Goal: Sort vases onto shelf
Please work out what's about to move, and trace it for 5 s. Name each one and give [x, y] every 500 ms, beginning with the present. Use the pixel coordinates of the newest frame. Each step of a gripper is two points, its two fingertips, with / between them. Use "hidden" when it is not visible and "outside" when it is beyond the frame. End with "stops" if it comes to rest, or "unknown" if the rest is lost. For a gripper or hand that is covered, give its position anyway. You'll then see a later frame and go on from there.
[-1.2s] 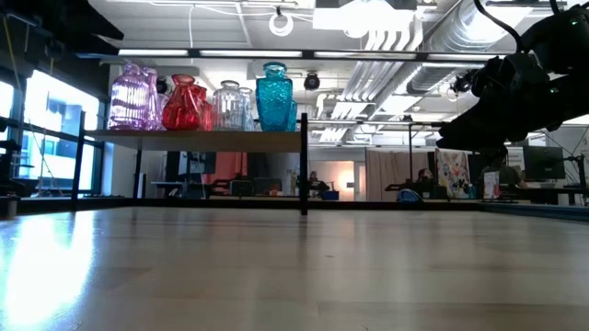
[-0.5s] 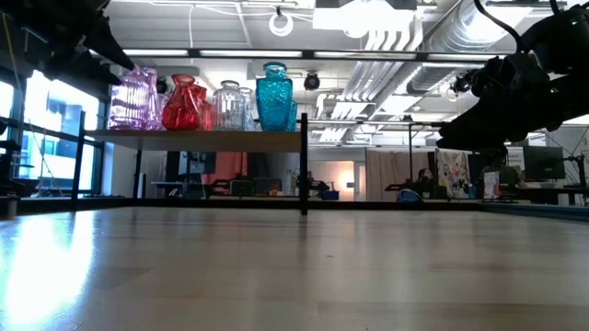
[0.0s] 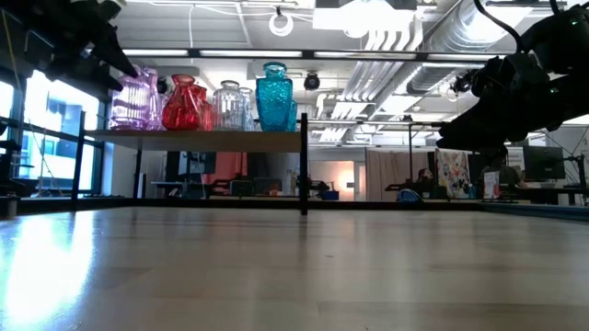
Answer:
robot's left gripper: [125, 89]/[138, 78] [125, 91]/[138, 81] [130, 85]/[143, 72] [136, 49]/[140, 33] [138, 36]/[135, 16] [150, 56]/[147, 40] [162, 90]/[160, 78] [164, 101]/[162, 92] stops
robot's right gripper: [439, 134]/[437, 143] [439, 134]/[437, 143] [439, 134]/[437, 143] [439, 134]/[437, 143] [439, 134]/[437, 143] [439, 134]/[437, 143] [439, 134]/[437, 143] [439, 134]/[437, 143] [439, 134]/[437, 143] [441, 128]/[439, 138] [458, 88]/[452, 98]

